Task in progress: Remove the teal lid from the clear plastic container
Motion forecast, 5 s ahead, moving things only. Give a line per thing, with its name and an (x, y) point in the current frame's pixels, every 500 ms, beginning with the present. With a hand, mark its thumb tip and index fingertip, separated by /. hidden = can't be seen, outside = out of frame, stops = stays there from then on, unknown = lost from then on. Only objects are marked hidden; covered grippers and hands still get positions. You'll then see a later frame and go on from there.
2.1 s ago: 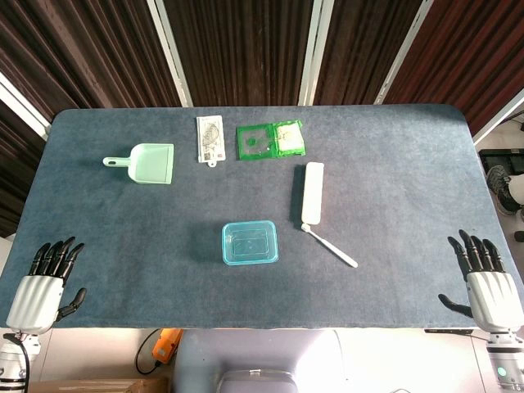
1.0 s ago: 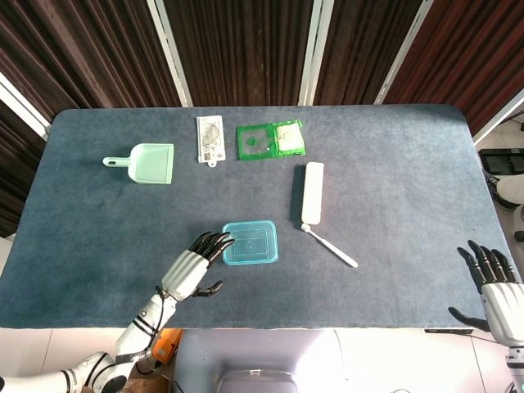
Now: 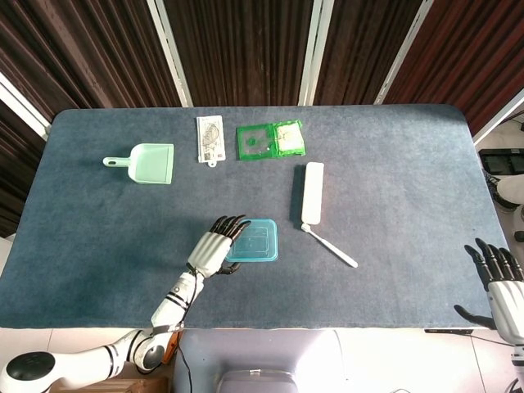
teal plastic lid: (250, 240) (250, 239) (252, 238) (257, 250) (261, 259) stops
clear plastic container: (250, 241) (250, 239) (252, 238) (257, 251) (261, 259) stops
left robot hand: (240, 263)/(251, 222) (242, 261)/(253, 221) (244, 259)/(255, 218) (247, 271)/(260, 231) (250, 280)/(265, 240) stops
right robot hand: (454, 306)/(465, 246) (454, 307)/(464, 246) (452, 307)/(461, 246) (433, 301)/(433, 242) (384, 283)/(374, 241) (338, 279)/(327, 250) (303, 286)/(294, 265) (289, 285)/(283, 271) (286, 285)/(280, 272) stops

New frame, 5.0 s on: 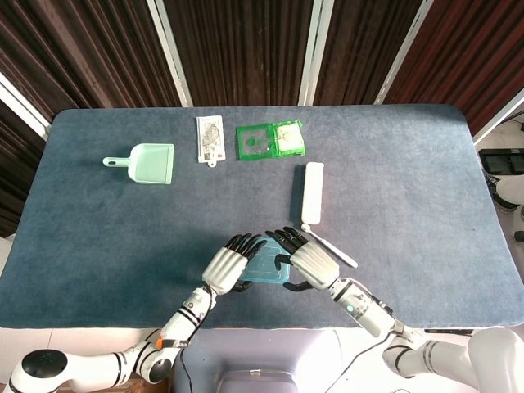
teal plastic lid: (263, 260) (263, 260) (262, 260) (264, 260) (265, 262) (266, 262) (267, 259) (270, 255) (281, 246) (308, 221) (316, 227)
clear plastic container: (263, 260) (263, 260) (262, 261) (263, 264) (264, 267) (266, 269) (269, 272) (271, 275) (273, 279) stops
left robot hand: (252, 281)/(267, 242) (252, 281)/(266, 242) (250, 282)/(265, 243) (249, 286)/(265, 246) (249, 289)/(266, 249) (250, 291)/(268, 249) (252, 293)/(271, 250) (251, 291)/(269, 249) (243, 284)/(263, 246) (217, 272)/(233, 234) (182, 255)/(190, 215)
right robot hand: (283, 285)/(278, 269) (282, 283)/(278, 267) (281, 278)/(277, 263) (281, 272)/(277, 257) (283, 272)/(277, 260) (283, 268)/(278, 259) (283, 260)/(280, 253) (289, 255)/(285, 247) (301, 247)/(299, 240) (326, 230)/(323, 222) (337, 240)/(329, 223)

